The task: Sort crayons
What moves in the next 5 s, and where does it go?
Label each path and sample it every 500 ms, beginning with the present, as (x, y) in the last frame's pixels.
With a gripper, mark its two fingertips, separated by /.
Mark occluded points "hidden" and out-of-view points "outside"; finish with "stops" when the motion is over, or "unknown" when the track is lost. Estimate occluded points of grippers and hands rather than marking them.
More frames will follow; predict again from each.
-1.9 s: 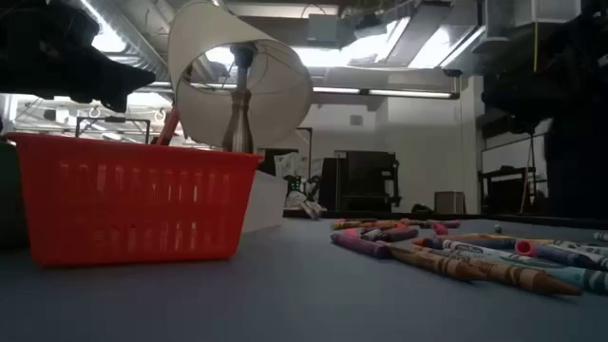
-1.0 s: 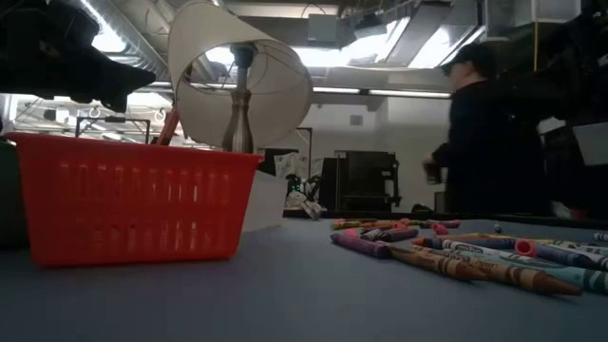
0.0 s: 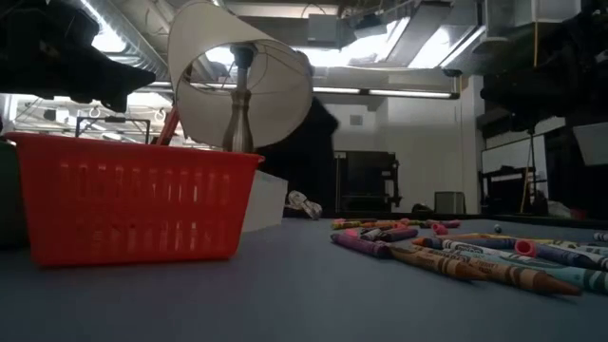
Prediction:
mauve crayon: (440, 224) (440, 224) (440, 224) (440, 224) (440, 224) (442, 224) (447, 225) (452, 226) (454, 226) (450, 226) (416, 211)
robot's left gripper: (155, 78)/(155, 78) (159, 80)/(159, 80) (159, 77)/(159, 77) (159, 77)/(159, 77) (159, 78)/(159, 78) (159, 78)/(159, 78) (159, 78)/(159, 78) (159, 78)/(159, 78) (159, 65)/(159, 65) (159, 53)/(159, 53) (164, 49)/(164, 49)
robot's right gripper: (491, 86)/(483, 93) (482, 49)/(474, 66) (458, 37)/(453, 51) (418, 122)/(419, 124) (421, 186)/(421, 184) (433, 223)/(429, 217) (437, 235)/(434, 232) (438, 236)/(436, 235) (437, 235)/(436, 235) (432, 233)/(431, 232) (411, 219)/(410, 219)

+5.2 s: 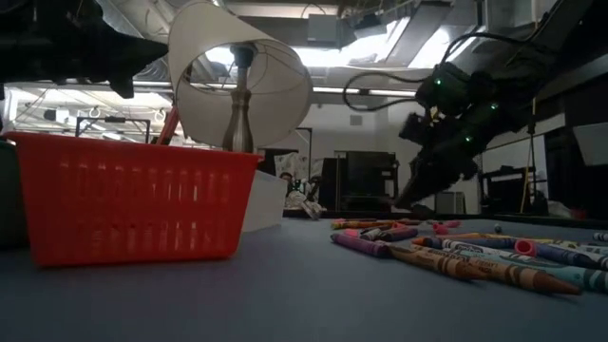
mauve crayon: (400, 203) (364, 152) (352, 108) (344, 66) (339, 53) (334, 55) (324, 55) (313, 55) (309, 65) stops
robot's left gripper: (170, 49)/(170, 49) (184, 46)/(184, 46) (220, 42)/(220, 42) (278, 33)/(278, 33) (306, 44)/(307, 37) (306, 35)/(308, 27) (306, 35)/(308, 27) (306, 35)/(308, 26) (306, 39)/(308, 31) (306, 42)/(308, 34) (306, 39)/(307, 38)
robot's right gripper: (395, 204)/(394, 204) (360, 151)/(359, 151) (350, 112)/(349, 112) (338, 55)/(337, 56) (332, 40)/(331, 42) (328, 43)/(327, 45) (324, 40)/(324, 42) (302, 47)/(302, 49) (297, 57)/(297, 58) stops

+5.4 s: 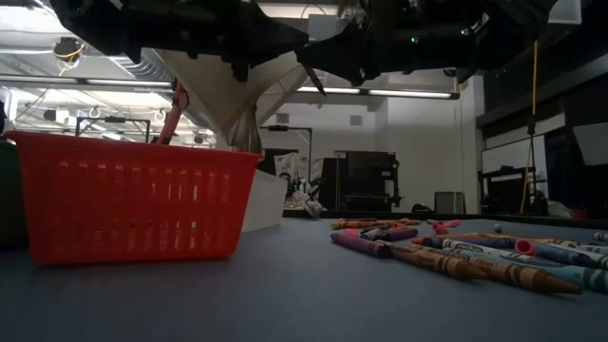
mauve crayon: (308, 66) (279, 50) (251, 34) (169, 53) (80, 102) (64, 118) (65, 122) (65, 123) hidden hidden hidden
robot's left gripper: (306, 39)/(307, 38) (300, 13)/(300, 12) (262, 4)/(262, 2) (173, 50)/(173, 48) (96, 101)/(96, 100) (81, 124)/(82, 124) (79, 128)/(80, 127) (80, 127)/(81, 126) (86, 126)/(91, 121) (117, 139)/(122, 134) (161, 103)/(163, 95)
robot's right gripper: (297, 55)/(297, 58) (298, 69)/(299, 76) (300, 78)/(301, 84) (305, 95)/(305, 100) (308, 104)/(308, 109) (308, 105)/(308, 109) (311, 113)/(311, 116) (314, 119)/(313, 123) (323, 136)/(321, 138) (354, 178)/(348, 177) (383, 199)/(373, 198)

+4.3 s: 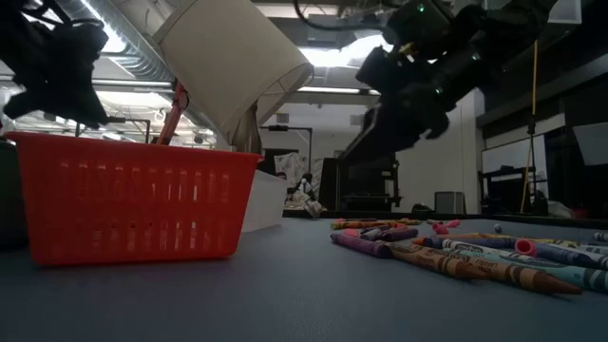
dark violet crayon: (396, 235) (396, 235) (396, 235) (398, 235) (395, 234) (389, 233) (384, 233) (359, 202) (313, 145) (275, 72) (257, 47)
purple crayon: (361, 245) (361, 245) (361, 245) (361, 245) (345, 246) (319, 247) (294, 249) (264, 250) (246, 251) stops
tan crayon: (438, 263) (438, 263) (438, 263) (438, 263) (432, 263) (421, 262) (410, 261) (406, 261) stops
gray crayon: (373, 234) (373, 234) (373, 234) (373, 234) (359, 233) (335, 232) (311, 231) stops
robot's left gripper: (104, 130)/(109, 125) (147, 121)/(150, 114) (182, 94)/(183, 86) (202, 106)/(203, 99) (204, 110)/(206, 103) (207, 105)/(209, 97) (207, 105)/(209, 97) (218, 91)/(219, 83) (241, 84)/(240, 76) (243, 77)/(243, 70) (247, 50)/(246, 43)
robot's right gripper: (343, 166)/(339, 166) (359, 183)/(353, 181) (415, 218)/(400, 216) (422, 227)/(405, 226) (426, 251)/(409, 248) (421, 252)/(415, 250) (421, 252)/(418, 252) (394, 216)/(392, 216) (338, 158)/(337, 158) (296, 89)/(295, 90) (270, 67)/(270, 67)

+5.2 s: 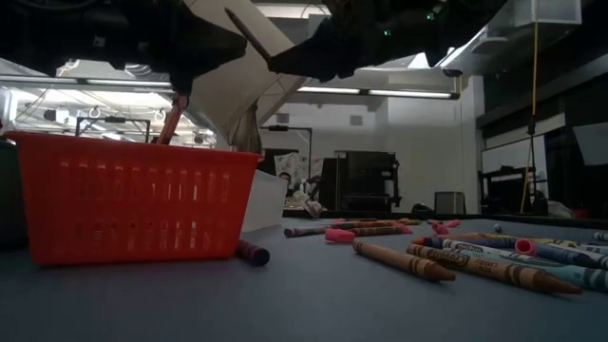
dark violet crayon: (250, 37) (250, 37) (250, 38) (251, 40) (252, 43) (227, 48) (183, 55) (140, 63) (109, 83) (79, 103) (54, 122)
robot's left gripper: (247, 48)/(246, 41) (247, 37)/(247, 30) (259, 20)/(259, 14) (259, 22)/(259, 22) (259, 25)/(259, 24) (251, 11)/(251, 10) (210, 17)/(210, 15) (152, 58)/(152, 56) (114, 75)/(115, 74) (80, 116)/(80, 116) (70, 134)/(70, 133)
robot's right gripper: (269, 64)/(269, 65) (269, 64)/(269, 65) (269, 64)/(269, 65) (269, 66)/(269, 67) (270, 65)/(269, 68) (300, 121)/(295, 124) (330, 155)/(322, 157) stops

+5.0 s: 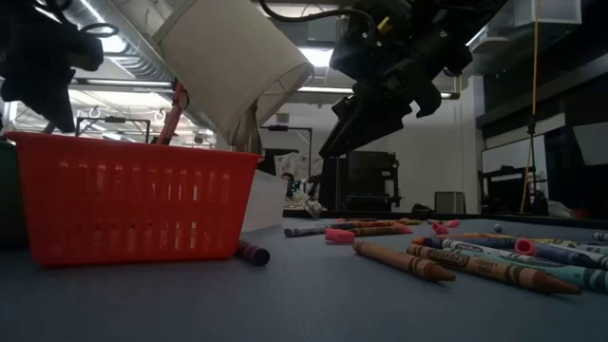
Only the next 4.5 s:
robot's left gripper: (70, 134)/(70, 133) (67, 146)/(67, 146) (70, 147)/(73, 146) (71, 147)/(74, 146) (73, 146)/(76, 145) (73, 146)/(76, 145) (74, 146)/(77, 145) (90, 142)/(94, 140) (131, 123)/(134, 119) (185, 103)/(187, 97)
robot's right gripper: (330, 155)/(322, 157) (330, 155)/(322, 157) (343, 166)/(335, 168) (367, 186)/(358, 184) (341, 210)/(332, 203) (335, 215)/(325, 210) (341, 237)/(330, 232) (348, 241)/(338, 237) (348, 242)/(345, 241) (350, 234)/(348, 234)

